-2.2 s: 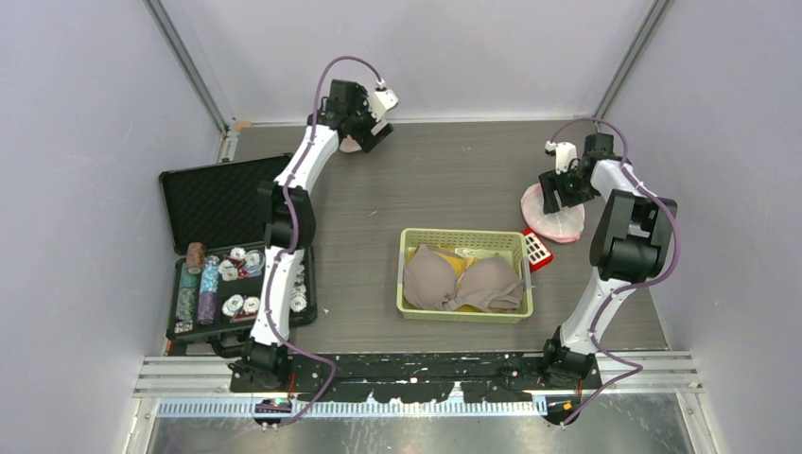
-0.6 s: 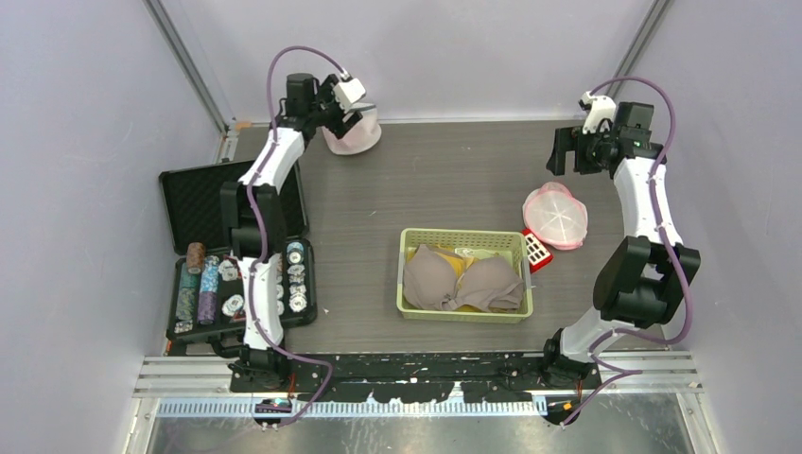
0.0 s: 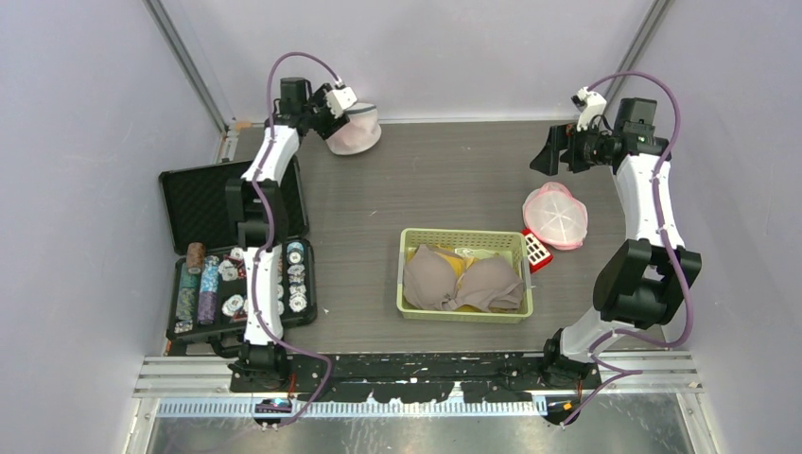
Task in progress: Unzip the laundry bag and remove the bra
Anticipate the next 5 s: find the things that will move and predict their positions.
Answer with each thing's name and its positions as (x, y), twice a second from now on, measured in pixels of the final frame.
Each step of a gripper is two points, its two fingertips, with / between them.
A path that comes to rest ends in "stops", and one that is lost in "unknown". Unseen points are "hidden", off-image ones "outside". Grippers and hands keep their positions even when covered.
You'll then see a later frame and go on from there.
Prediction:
white mesh laundry bag with grey zipper: (353, 129) (366, 132) (403, 162) (425, 185) (424, 194) (422, 196) (420, 196) (419, 195) (417, 194) (413, 193) (420, 201)
robot's left gripper: (331, 107)/(342, 125) (347, 116)/(347, 117) (388, 144)/(389, 146) (413, 167)/(413, 168) (415, 178)/(415, 179) (414, 181)/(414, 182) (386, 166)/(391, 182) (382, 164)/(387, 190) (390, 177)/(394, 189) (392, 181)/(392, 182) (402, 187)/(402, 188)
robot's right gripper: (533, 165)/(560, 159) (522, 164)/(546, 157) (477, 169)/(497, 150) (433, 178)/(443, 156) (434, 182)/(438, 168) (430, 178)/(432, 169) (428, 173)/(428, 172) (426, 167)/(426, 167) (427, 166)/(427, 165) (435, 186)/(444, 163) (424, 189)/(428, 161)

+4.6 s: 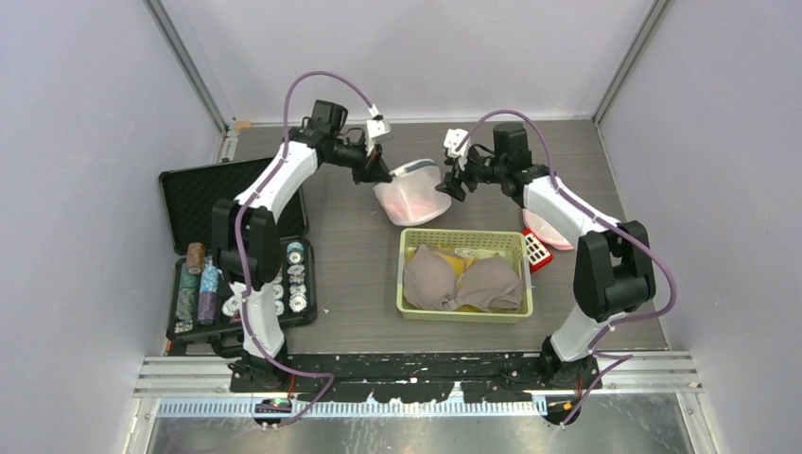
robot's left gripper: (393, 178)/(393, 179) (403, 188)/(403, 189) (401, 188)/(401, 189) (399, 182)/(399, 183) (401, 176)/(401, 177) (405, 177)/(405, 178) (403, 172)/(402, 181) (400, 168)/(402, 176) (402, 165)/(405, 176) (408, 168)/(409, 174) (419, 171)/(420, 176)
robot's right gripper: (436, 188)/(443, 163) (424, 191)/(428, 163) (426, 195)/(426, 164) (432, 194)/(433, 160) (430, 186)/(431, 149) (421, 186)/(421, 165) (420, 179)/(420, 178) (420, 181)/(420, 180) (420, 183)/(420, 182) stops

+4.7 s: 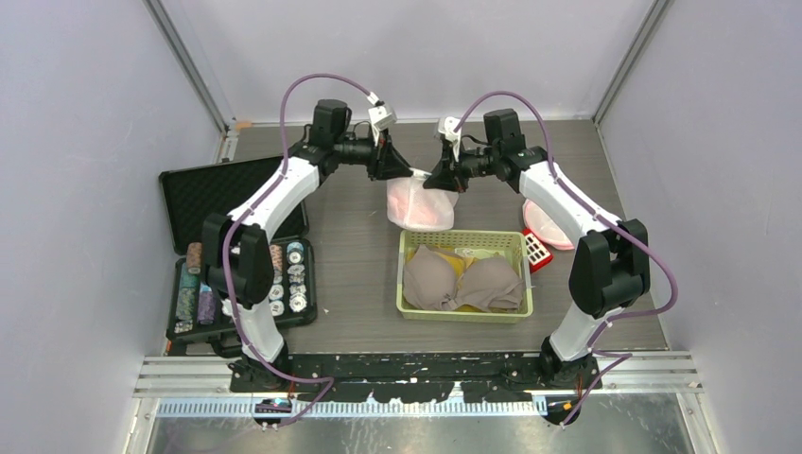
white mesh laundry bag with grey zipper: (421, 202) (424, 201) (428, 201) (429, 199) (426, 195) (424, 191) stops
robot's left gripper: (412, 169)/(413, 173) (420, 172)/(421, 176) (427, 174)/(428, 178) (432, 170)/(433, 173) (423, 167)/(423, 168) (419, 160)/(419, 161) (421, 154)/(421, 154) stops
robot's right gripper: (423, 184)/(423, 184) (425, 185)/(426, 184) (428, 183)/(428, 182) (430, 179)/(430, 178) (432, 178)/(438, 163) (439, 148)/(451, 140) (437, 150)/(441, 153) (435, 147)/(439, 150) (430, 148)/(434, 151) stops

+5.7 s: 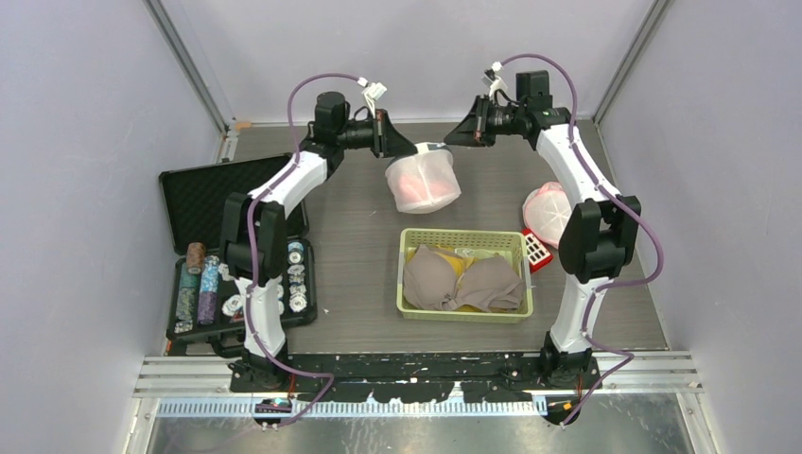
robot's left gripper: (416, 148)/(417, 148) (415, 147)/(418, 150) (397, 170)/(403, 186) (415, 176)/(419, 196) (418, 180)/(420, 192) (417, 181)/(417, 182) (412, 177)/(412, 178) (408, 175)/(410, 189) (425, 180)/(426, 191) (424, 182)/(424, 183) (413, 180)/(413, 181)
robot's right gripper: (446, 142)/(446, 142) (445, 145)/(445, 145) (428, 174)/(428, 174) (430, 178)/(430, 178) (430, 178)/(430, 178) (434, 176)/(434, 176) (452, 166)/(452, 166) (443, 174)/(443, 174) (437, 178)/(437, 178) (447, 175)/(447, 175) (457, 169)/(457, 169)

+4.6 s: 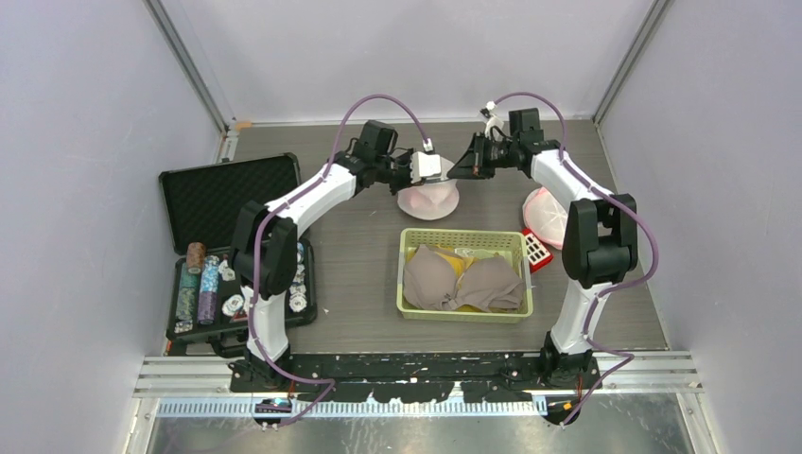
robot's left gripper: (423, 182)/(423, 183) (412, 179)/(412, 182) (422, 174)/(423, 190) (432, 173)/(431, 185) (425, 179)/(425, 180) (412, 175)/(412, 179) (421, 170)/(422, 187) (433, 172)/(433, 179) (429, 177)/(428, 178) (410, 170)/(410, 171) (412, 164)/(413, 179)

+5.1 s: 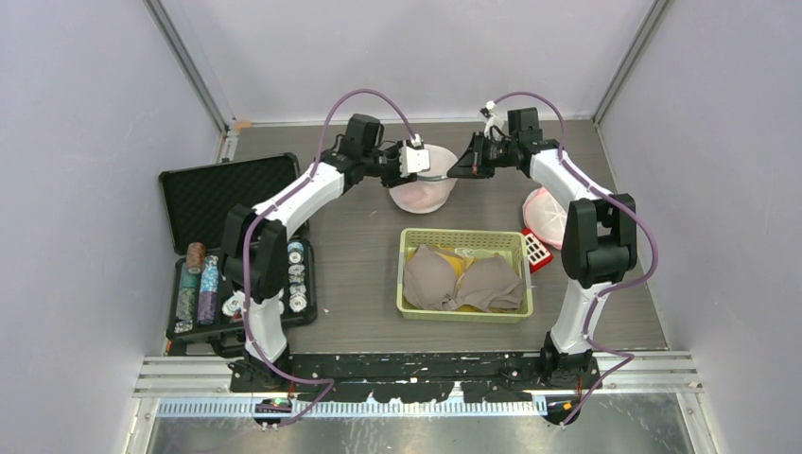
robot's left gripper: (416, 164)/(418, 179) (438, 171)/(438, 184) (434, 182)/(434, 183) (422, 177)/(422, 178) (427, 172)/(429, 187) (436, 173)/(437, 180) (426, 179)/(426, 179) (440, 182)/(442, 200) (444, 174)/(448, 190) (437, 185)/(437, 186) (423, 183)/(423, 184)

